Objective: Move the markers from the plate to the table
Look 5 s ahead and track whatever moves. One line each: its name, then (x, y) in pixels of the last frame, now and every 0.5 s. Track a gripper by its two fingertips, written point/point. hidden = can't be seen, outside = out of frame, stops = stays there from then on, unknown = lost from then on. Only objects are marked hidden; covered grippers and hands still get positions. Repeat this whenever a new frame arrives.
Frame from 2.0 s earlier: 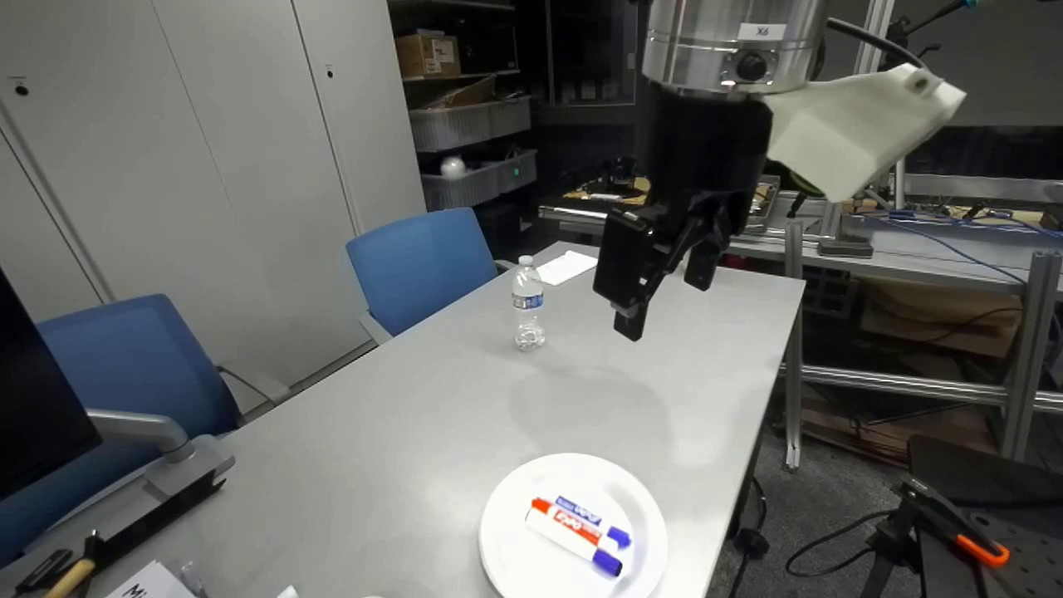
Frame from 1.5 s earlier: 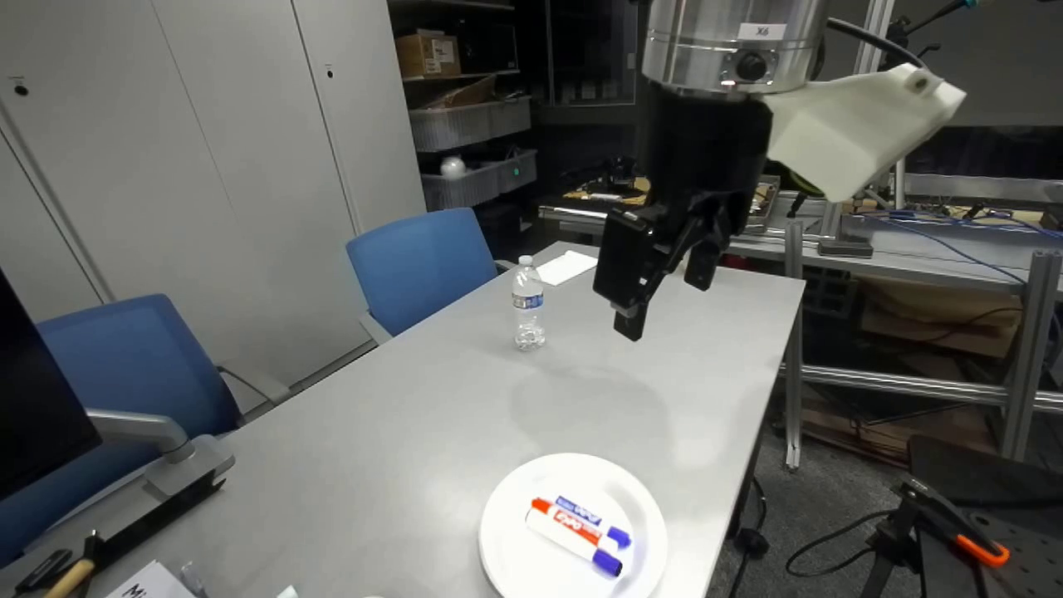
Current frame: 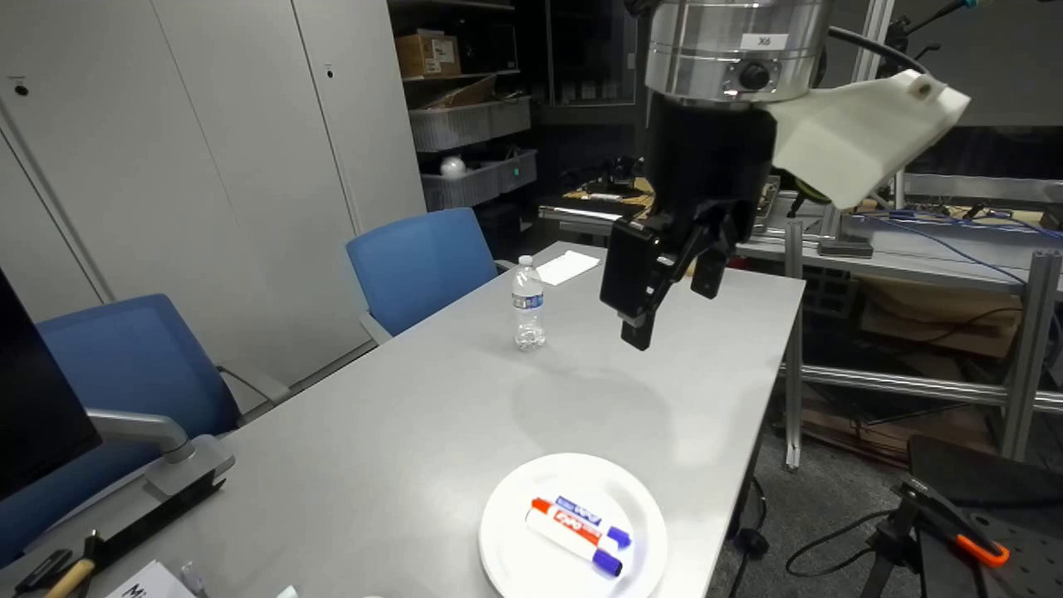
gripper: (699, 290)/(637, 336) (699, 290)/(639, 337) (677, 375)/(632, 424) (679, 379)/(635, 430) (660, 433)/(628, 501) (646, 477)/(618, 555) (624, 503)/(595, 582) (620, 504)/(590, 582) (607, 474)/(576, 543) (587, 495)/(560, 563) (579, 499)/(555, 566)

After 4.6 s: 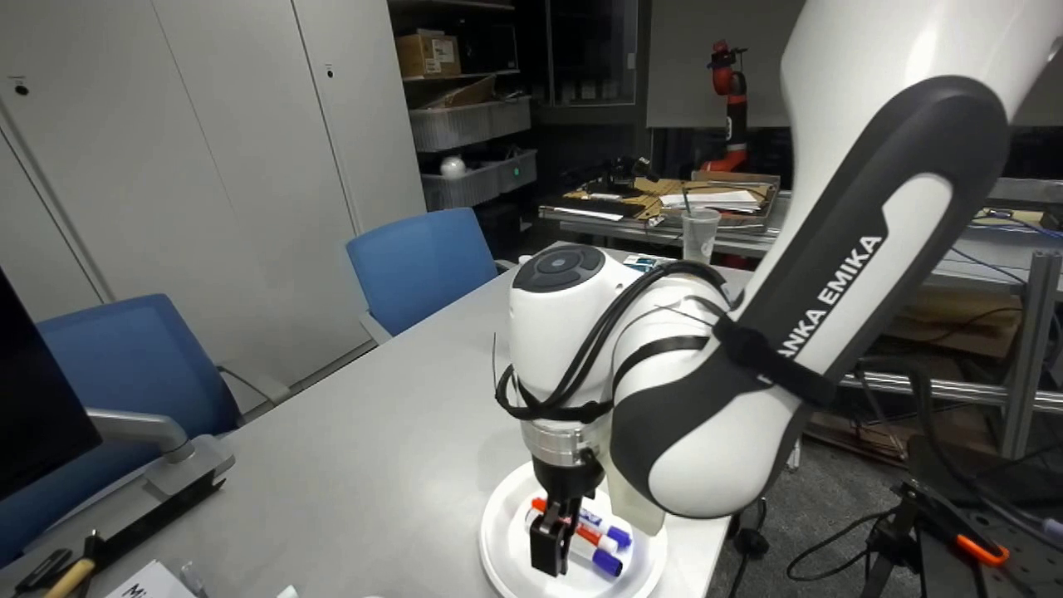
red Expo marker: (575, 525) (575, 525) (575, 525) (568, 508) (544, 503) (542, 463) (558, 407) (575, 375) (580, 373) (587, 384) (590, 392)
white marker with blue cap: (573, 543) (573, 543) (573, 543) (573, 532) (573, 525) (576, 488) (591, 432) (608, 399) (612, 397) (615, 405) (616, 414)
blue Expo marker: (588, 518) (588, 518) (588, 518) (582, 518) (578, 519) (580, 483) (594, 430) (610, 398) (614, 395) (617, 402) (618, 410)
gripper: (585, 498)/(559, 566) (578, 500)/(556, 566) (585, 501)/(561, 560) (582, 516)/(566, 550) (574, 522)/(566, 537) (565, 491)/(556, 505) (590, 424)/(581, 435) (606, 392)/(597, 401) (607, 395)/(598, 404) (614, 407)/(606, 415) (616, 412)/(607, 420)

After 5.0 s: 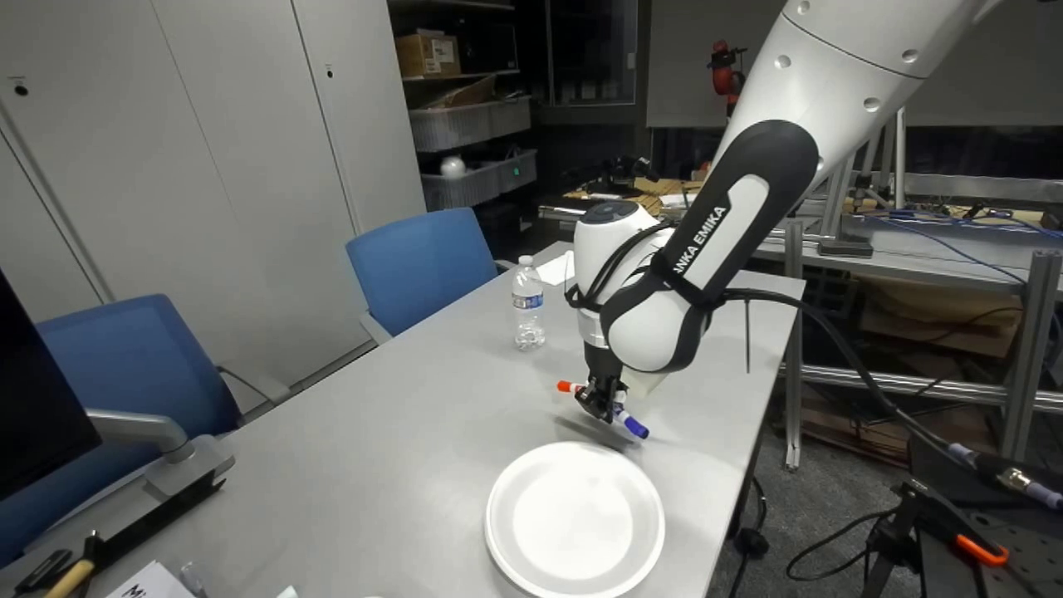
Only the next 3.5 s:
red Expo marker: (590, 392) (593, 401) (587, 416) stops
gripper: (616, 412)/(607, 420) (623, 421)/(612, 430) (636, 423)/(615, 439) (648, 415)/(610, 443) (649, 414)/(612, 441) (642, 391)/(604, 418) (645, 360)/(606, 387) (662, 336)/(624, 364)

